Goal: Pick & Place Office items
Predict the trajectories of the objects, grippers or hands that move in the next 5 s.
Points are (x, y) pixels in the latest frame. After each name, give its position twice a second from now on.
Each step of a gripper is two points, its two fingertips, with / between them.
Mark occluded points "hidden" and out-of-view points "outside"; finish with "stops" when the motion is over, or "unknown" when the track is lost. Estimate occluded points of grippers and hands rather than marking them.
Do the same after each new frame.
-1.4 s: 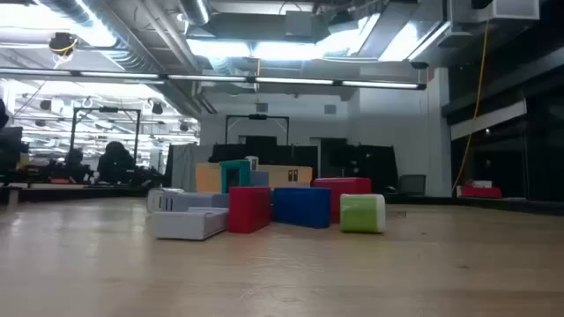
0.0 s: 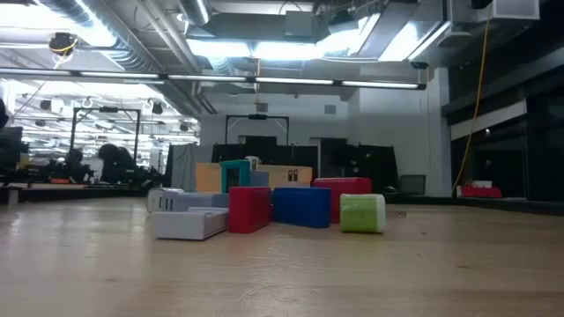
robot's left gripper: outside outside outside outside outside outside outside outside (208, 43)/(213, 36) (223, 92)/(223, 91) (231, 108)/(227, 106)

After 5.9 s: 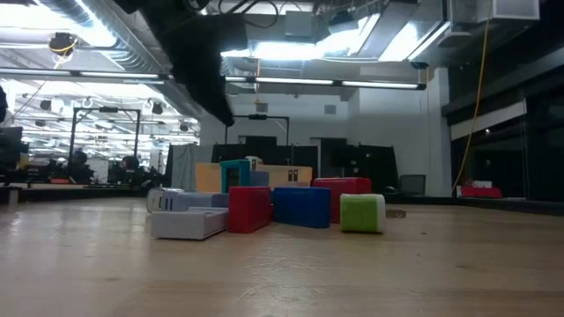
gray-blue charger: (256, 188) (256, 188) (256, 188) (256, 188) (256, 188) (256, 188) (258, 188) (260, 188) (262, 188) (269, 178) (294, 132)
blue charger: (301, 207) (301, 207) (301, 207) (301, 207) (301, 207) (301, 207) (306, 208) (311, 209) (318, 210) (323, 211) (323, 211)
robot's left gripper: (233, 125)/(233, 119) (253, 112)/(270, 96) (290, 75)/(302, 56) (246, 107)/(262, 89) (256, 142)/(275, 137) (234, 135)/(254, 134) (233, 155)/(257, 155) (241, 178)/(266, 179) (231, 210)/(249, 214) (237, 207)/(247, 208) (280, 143)/(290, 140)

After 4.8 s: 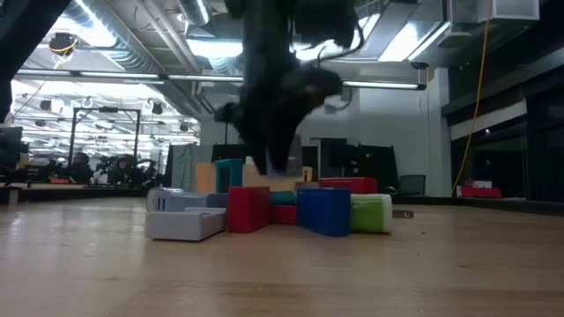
gray-blue charger: (283, 156) (316, 85) (290, 89) (264, 94) (253, 132) hidden hidden hidden hidden hidden hidden
robot's left gripper: (264, 170)/(274, 169) (305, 103)/(315, 101) (320, 65)/(328, 62) (286, 101)/(293, 96) (256, 146)/(262, 141) (256, 151)/(269, 135) (206, 100)/(205, 88) (184, 123)/(166, 117) (194, 164)/(176, 163) (173, 181)/(148, 178) (178, 186)/(156, 185)

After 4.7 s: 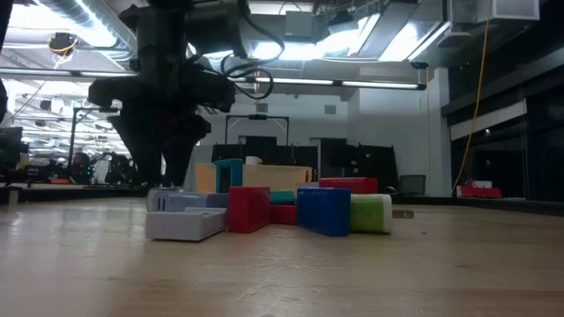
small rounded white charger: (165, 201) (164, 200) (162, 200) (183, 155) hidden hidden hidden hidden hidden hidden hidden
robot's left gripper: (176, 185)/(153, 184) (173, 196)/(150, 197) (163, 213)/(149, 216) (177, 187)/(174, 186) (246, 101)/(253, 94) (259, 166)/(270, 158) (296, 46)/(302, 19) outside outside outside outside
robot's right gripper: outside outside outside outside outside outside outside outside (301, 31)/(312, 49) (337, 149)/(353, 160) (330, 149)/(350, 167)

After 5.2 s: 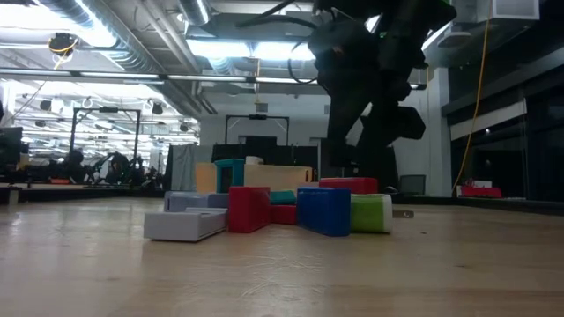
red charger: (348, 199) (348, 199) (349, 199) (341, 181) (318, 136) (297, 102) (281, 113) (264, 123) (252, 135) (248, 140) hidden
robot's right gripper: (329, 148)/(353, 170) (334, 172)/(360, 190) (349, 209)/(378, 221) (340, 211)/(364, 220) (326, 204)/(340, 211) (281, 77)/(291, 92) (270, 98)/(277, 109) (255, 125)/(263, 134) (238, 141)/(248, 145) (235, 143)/(252, 151) (219, 129)/(237, 144)

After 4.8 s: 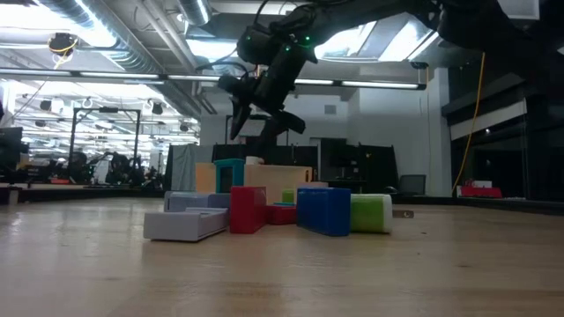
robot's right gripper: (231, 140)/(253, 152) (184, 57)/(198, 80) (256, 1)/(274, 23) (310, 81)/(335, 95) (304, 66)/(330, 88) (265, 36)/(280, 50) outside (361, 104)/(365, 117) (356, 149)/(356, 161) (373, 160)/(372, 181) (375, 176)/(377, 199)

